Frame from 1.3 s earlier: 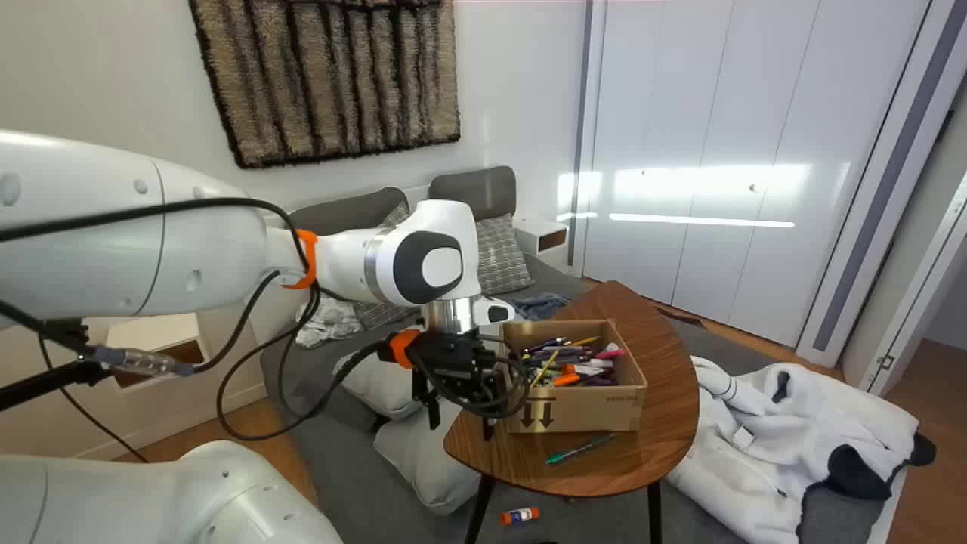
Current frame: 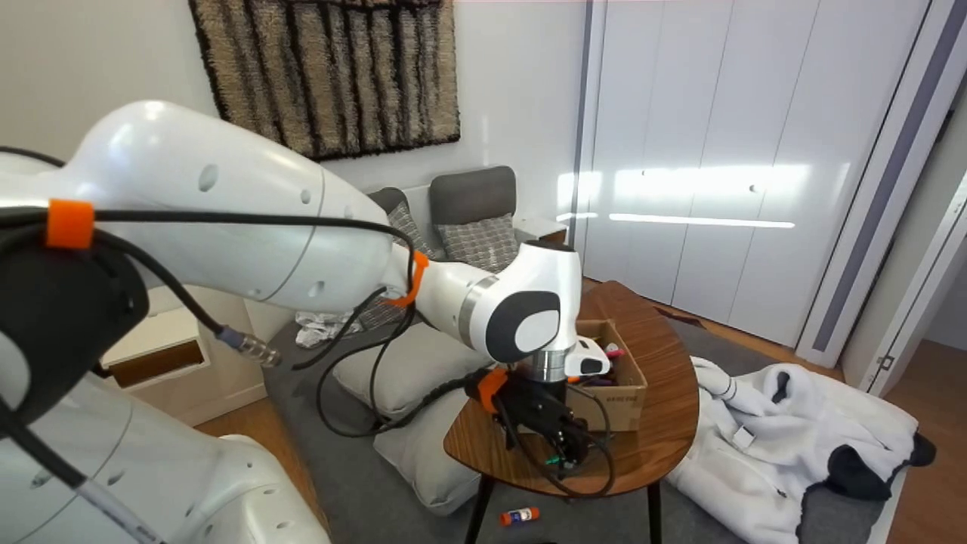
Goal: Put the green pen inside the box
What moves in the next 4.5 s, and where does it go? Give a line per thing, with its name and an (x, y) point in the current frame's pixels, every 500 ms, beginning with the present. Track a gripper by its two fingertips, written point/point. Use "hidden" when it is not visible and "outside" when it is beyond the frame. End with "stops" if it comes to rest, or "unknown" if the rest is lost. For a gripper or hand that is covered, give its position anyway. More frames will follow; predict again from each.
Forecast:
green pen: (580, 449) (580, 449) (580, 449) (580, 449) (586, 455) (605, 454) (634, 425) (591, 371) (557, 353) (554, 357)
gripper: (561, 475)/(514, 449) (585, 485)/(539, 453) (584, 473)/(547, 444) (575, 469)/(554, 452) (572, 466)/(563, 459) (584, 464)/(577, 458) (624, 440)/(616, 434) (593, 373)/(585, 369) (552, 342)/(540, 334) (572, 328)/(538, 306)

